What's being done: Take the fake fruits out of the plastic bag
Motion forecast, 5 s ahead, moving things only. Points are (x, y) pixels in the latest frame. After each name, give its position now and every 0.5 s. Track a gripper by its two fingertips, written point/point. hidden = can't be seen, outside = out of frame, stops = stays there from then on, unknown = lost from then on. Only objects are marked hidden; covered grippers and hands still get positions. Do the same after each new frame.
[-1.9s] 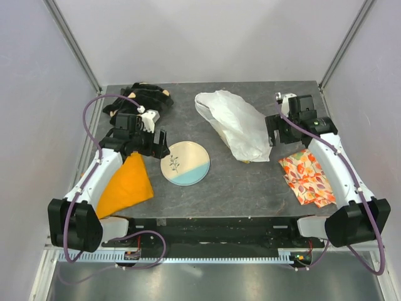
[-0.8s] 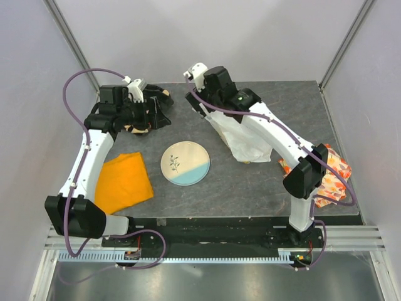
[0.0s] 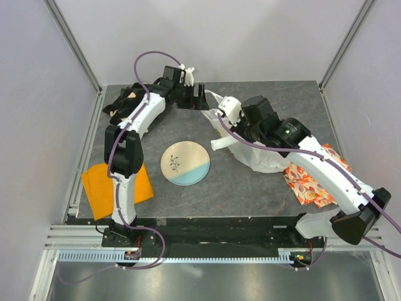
white plastic bag with lemon print: (247, 136) (249, 137) (249, 137) (249, 137) (249, 137) (245, 134) (235, 146) (230, 159) (235, 135) (238, 92) (237, 102)
bunch of red lychees: hidden hidden hidden hidden hidden hidden (224, 145) (225, 145) hidden (225, 81) (224, 94)
robot's left gripper: (193, 107)/(207, 108) (193, 102)/(208, 103) (192, 101)/(206, 100) (193, 101)/(204, 100) (184, 105)/(198, 103) (159, 101)/(173, 97) (165, 110)/(179, 107) (180, 119)/(194, 120) (201, 99)/(201, 99) (202, 75)/(202, 75) (202, 112)/(203, 112)
robot's right gripper: (243, 128)/(243, 128) (246, 134)/(246, 134) (251, 135)/(251, 135) (265, 141)/(265, 141) (260, 143)/(275, 123) (234, 133)/(234, 132) (238, 133)/(238, 133) (259, 166)/(259, 163) (263, 131)/(263, 131) (278, 80)/(278, 80) (275, 133)/(283, 125)

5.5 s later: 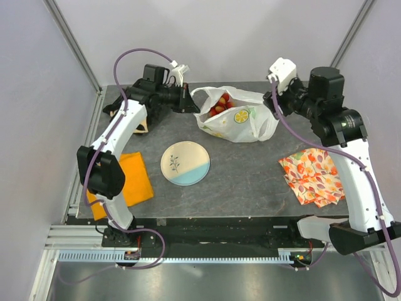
white plastic bag with lemon print: (236, 115) (236, 118) (237, 117) (236, 116) (237, 118) (237, 122) (235, 123) (233, 123) stops
bunch of red lychees: (222, 107) (222, 112) (220, 113) (220, 113) (220, 114) (220, 117) (221, 118) (221, 119) (220, 116) (222, 113) (228, 118)
robot's left gripper: (200, 111)/(200, 111) (200, 125)/(200, 125) (202, 112)/(202, 112) (202, 115)/(202, 115) (201, 115)/(201, 115) (200, 117)/(200, 117) (198, 120)/(198, 120) (198, 121)/(198, 121) (198, 120)/(198, 120) (199, 118)/(199, 118) (200, 111)/(201, 111)
robot's right gripper: (264, 102)/(276, 88) (226, 116)/(231, 110) (217, 116)/(220, 113) (236, 136)/(239, 133) (218, 115)/(218, 115) (239, 148)/(239, 148) (230, 129)/(235, 124) (223, 122)/(228, 118) (224, 116)/(228, 113) (226, 109)/(226, 109) (228, 98)/(228, 98)

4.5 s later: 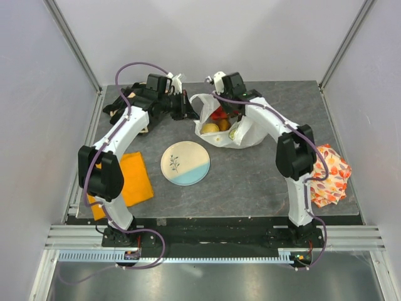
bunch of red lychees: (222, 112) (228, 118) (205, 127) (174, 141) (173, 159) (173, 158) (177, 152) (180, 148) stops
robot's left gripper: (199, 118)/(199, 118) (199, 111)/(202, 110) (179, 101)/(194, 101) (138, 95)/(156, 96) (128, 105)/(147, 106) (131, 107)/(149, 107) (134, 108)/(151, 108) (135, 107)/(151, 107) (131, 89)/(148, 89) (173, 103)/(187, 105) (198, 118)/(198, 118)
robot's right gripper: (226, 107)/(226, 107) (227, 99)/(227, 99) (203, 104)/(203, 104) (165, 122)/(165, 122) (159, 145)/(159, 145) (164, 154)/(164, 154) (172, 150)/(173, 144) (170, 151)/(173, 140) (160, 133)/(169, 118) (224, 101)/(233, 94) (242, 128)/(247, 124)

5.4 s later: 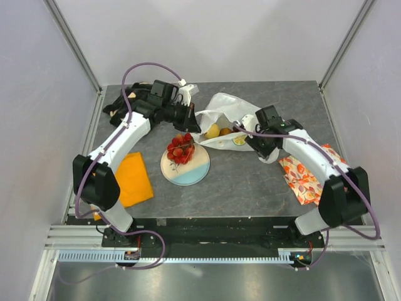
white plastic bag with lemon print: (237, 124) (237, 125) (236, 126) (240, 131) (240, 132) (238, 131) (236, 129) (234, 128) (235, 127) (238, 126) (239, 126)
yellow pear: (212, 131) (212, 131) (213, 132) (215, 135) (215, 137) (214, 136) (214, 135) (215, 135) (216, 133) (210, 145) (201, 165)
dark purple grapes: (239, 130) (239, 130) (239, 137) (240, 140) (242, 140) (242, 139) (242, 138) (242, 137) (242, 137) (242, 137) hidden
robot's left gripper: (201, 131)/(201, 131) (207, 123)/(207, 123) (208, 123)/(208, 123) (210, 127)/(210, 127) (205, 132)/(205, 132) (201, 124)/(201, 124) (200, 125)/(200, 125) (201, 125)/(201, 125) (200, 122)/(204, 123) (192, 101)/(207, 108) (176, 97)/(191, 103)
robot's right gripper: (258, 155)/(262, 151) (237, 127)/(240, 123) (244, 142)/(246, 140) (248, 153)/(251, 148) (226, 135)/(230, 130) (215, 142)/(218, 138) (210, 137)/(218, 130) (209, 137)/(217, 131) (225, 126)/(231, 119) (208, 154)/(210, 145) (206, 164)/(209, 159)

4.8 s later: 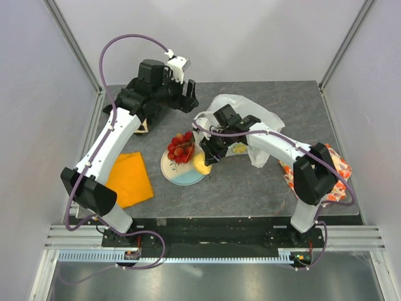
yellow pear: (202, 164) (200, 166) (197, 170) stops
brown kiwi: hidden hidden hidden (227, 134) (228, 135) (230, 136) (235, 119) (221, 133) (185, 170) (173, 173) (172, 168)
robot's left gripper: (182, 96)/(198, 103) (170, 100)/(186, 105) (174, 101)/(189, 107) (181, 106)/(195, 115) (190, 120)/(201, 127) (191, 120)/(202, 127) (188, 112)/(201, 118) (160, 104)/(177, 110) (120, 118)/(140, 119) (116, 121)/(136, 121) (121, 127)/(139, 127)
robot's right gripper: (206, 164)/(209, 157) (202, 156)/(206, 153) (213, 159)/(219, 148) (229, 140)/(235, 133) (222, 131)/(231, 124) (224, 134)/(230, 130) (229, 112)/(237, 106) (214, 130)/(219, 121) (173, 178)/(172, 167) (164, 176)/(164, 167) (163, 169)/(163, 162)

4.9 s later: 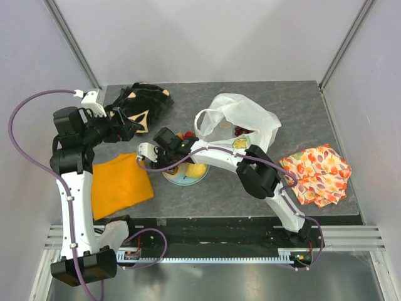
robot's left gripper: (120, 125)/(138, 124) (124, 127)/(141, 127) (129, 106)/(144, 106) (184, 110)/(197, 114) (202, 124)/(202, 124) (207, 126)/(207, 126) (211, 116)/(211, 116) stops
robot's right gripper: (163, 170)/(163, 162) (159, 172)/(162, 157) (179, 133)/(186, 117) (231, 127)/(238, 122) (244, 141)/(250, 137) (246, 136)/(252, 129) (232, 139)/(237, 135) (246, 151)/(251, 148) (246, 145)/(250, 142) (236, 141)/(239, 139) (240, 133)/(254, 126)

